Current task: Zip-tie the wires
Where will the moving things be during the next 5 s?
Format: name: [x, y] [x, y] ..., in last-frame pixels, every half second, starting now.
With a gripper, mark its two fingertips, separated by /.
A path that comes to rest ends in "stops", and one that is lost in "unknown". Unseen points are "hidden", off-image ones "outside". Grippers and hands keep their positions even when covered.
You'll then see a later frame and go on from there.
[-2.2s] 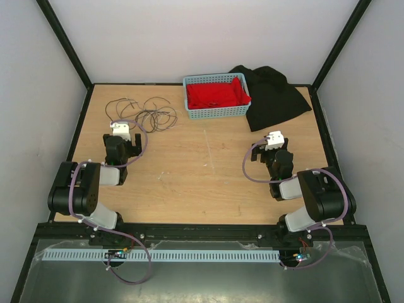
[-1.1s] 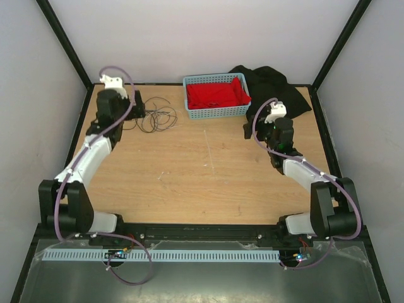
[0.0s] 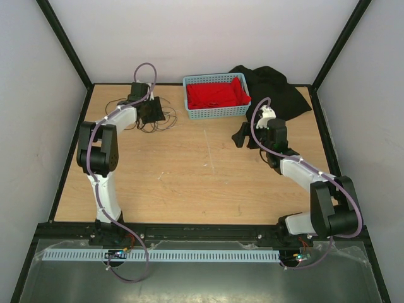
dark brown wire: [146, 112] [146, 112] [144, 97] [141, 65] [142, 61] [152, 86] [165, 110] [172, 113] [177, 116] [182, 128] [189, 154]
robot's left gripper: [155, 121]/[164, 119] [159, 123]/[162, 122] [156, 104]/[157, 104] [128, 44]/[129, 44] [138, 50]/[138, 50] [166, 87]/[166, 87] [177, 96]/[177, 96] [187, 102]/[187, 102] [187, 105]/[187, 105] [178, 123]/[179, 123] [165, 157]/[180, 152]
robot's right gripper: [233, 136]/[249, 135] [232, 137]/[247, 137] [230, 138]/[245, 137] [216, 131]/[230, 128] [207, 118]/[218, 116] [189, 120]/[194, 122] [190, 118]/[194, 122] [188, 120]/[193, 124] [191, 121]/[191, 121] [199, 118]/[199, 118] [211, 141]/[211, 141]

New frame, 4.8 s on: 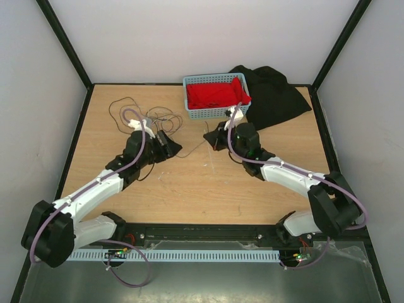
dark brown wire: [186, 145] [193, 169] [194, 174] [194, 174] [195, 173] [198, 171] [204, 159] [209, 162] [211, 164] [211, 161] [222, 157]
robot's left gripper: [170, 151]/[180, 147] [153, 150]/[172, 146] [160, 145]/[179, 148] [163, 148]/[179, 154] [171, 149]/[184, 156] [178, 151]/[183, 154] [159, 149]/[159, 149] [148, 164]/[149, 164] [153, 167]/[153, 166] [152, 165]/[154, 164] [146, 167]/[155, 163]
robot's right gripper: [205, 134]/[205, 134] [220, 153]/[220, 153] [223, 155]/[223, 155] [224, 155]/[224, 155] [224, 155]/[224, 155] [223, 155]/[223, 155] [254, 146]/[254, 146] [274, 151]/[274, 151] [274, 153]/[274, 153] [272, 153]/[273, 153] [265, 149]/[276, 150]

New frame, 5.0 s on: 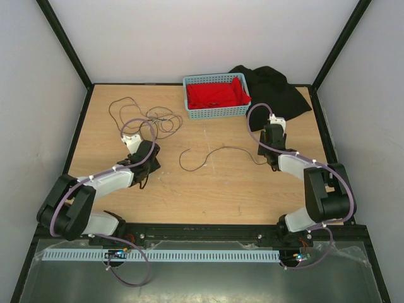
gray wire: [155, 119] [155, 119] [155, 119] [155, 119] [155, 119] [152, 113] [135, 83] [131, 66] [134, 63] [133, 66] [124, 61]
white wire: [162, 121] [162, 121] [162, 121] [162, 121] [162, 121] [161, 119] [156, 110] [153, 104] [155, 105] [155, 108] [151, 107]
thin dark gray wire: [160, 124] [160, 124] [160, 124] [160, 124] [160, 124] [157, 122] [141, 112] [135, 109] stops
robot's left gripper: [146, 167]/[155, 162] [146, 143]/[165, 140] [127, 118]/[144, 113] [152, 107]/[165, 110] [162, 114]/[171, 119] [160, 109]/[160, 109] [118, 57]/[118, 57] [111, 41]/[111, 41] [117, 37]/[117, 37] [118, 43]/[118, 43] [108, 38]/[109, 38]
robot's right gripper: [264, 148]/[276, 150] [252, 135]/[267, 135] [227, 136]/[242, 134] [227, 138]/[241, 136] [227, 138]/[241, 136] [226, 139]/[240, 136] [223, 137]/[238, 134] [217, 132]/[232, 129] [184, 106]/[197, 100] [143, 86]/[157, 80] [141, 89]/[153, 87]

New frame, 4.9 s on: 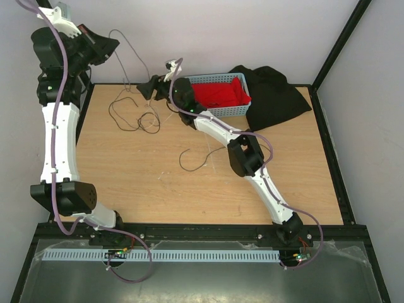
gray wire: [131, 64] [101, 49] [104, 58] [112, 63] [116, 62] [98, 33] [97, 41] [121, 66] [152, 94] [172, 110] [178, 113]
white wire: [156, 110] [134, 95] [133, 105] [134, 110] [134, 112] [141, 120] [147, 122] [149, 123] stops
thin dark gray wire: [134, 111] [130, 102] [127, 113] [127, 116] [128, 116] [134, 125] [139, 129] stops
robot's left gripper: [115, 41]/[116, 41] [77, 17]/[77, 17] [85, 26]/[85, 26] [98, 37]/[98, 36] [101, 35]/[101, 35] [68, 13]/[68, 13] [69, 15]/[70, 15] [95, 42]/[95, 41] [146, 72]/[146, 72] [165, 92]/[165, 92] [171, 98]/[171, 98]
robot's right gripper: [139, 86]/[151, 83] [147, 105]/[158, 103] [148, 116]/[161, 109] [133, 97]/[144, 84] [132, 108]/[136, 102] [143, 120]/[143, 120] [140, 126]/[151, 117] [151, 119]/[162, 106] [180, 141]/[191, 129] [190, 140]/[203, 130] [184, 142]/[195, 132]

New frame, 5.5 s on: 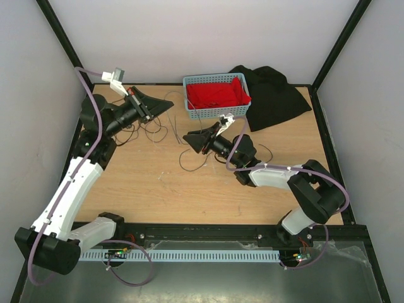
gray wire: [183, 116] [182, 118] [183, 139] [183, 150] [192, 142] [215, 143] [210, 145] [212, 146] stops
robot's left gripper: [172, 103]/[172, 103] [166, 117]/[166, 117] [172, 139]/[173, 139] [168, 150]/[172, 150] [160, 152]/[162, 152] [158, 155]/[164, 154] [163, 154]/[176, 151] [180, 159]/[192, 155] [194, 151]/[206, 149] [200, 153]/[208, 151] [203, 153]/[207, 153]
robot's right gripper: [184, 136]/[188, 132] [211, 124]/[211, 124] [200, 125]/[200, 125] [207, 143]/[207, 143] [219, 133]/[219, 133] [221, 134]/[221, 134] [218, 135]/[218, 135] [220, 136]/[220, 136] [222, 137]/[222, 137] stops

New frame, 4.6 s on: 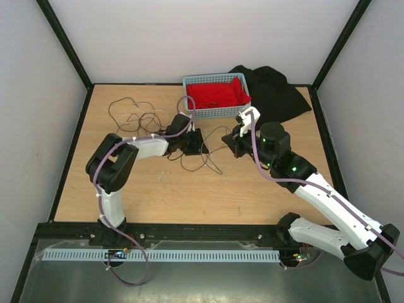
gray wire: [213, 147] [213, 147] [211, 148] [216, 146] [220, 146] [222, 148] stops
robot's left gripper: [201, 153]/[208, 152] [204, 153]/[206, 152] [193, 150]/[194, 150] [158, 147]/[158, 147] [157, 152]/[157, 152] [173, 150]/[174, 150] [177, 150]/[177, 150] [174, 152]/[179, 151] [146, 138]/[162, 133] [141, 120]/[154, 118] [152, 114]/[165, 110]
robot's right gripper: [223, 137]/[223, 137] [223, 137]/[223, 137] [231, 136]/[231, 136] [273, 134]/[273, 134] [282, 141]/[282, 141] [275, 148]/[278, 149] [268, 135]/[283, 138] [249, 132]/[263, 133] [234, 134]/[248, 133] [233, 138]/[246, 137] [231, 139]/[244, 138]

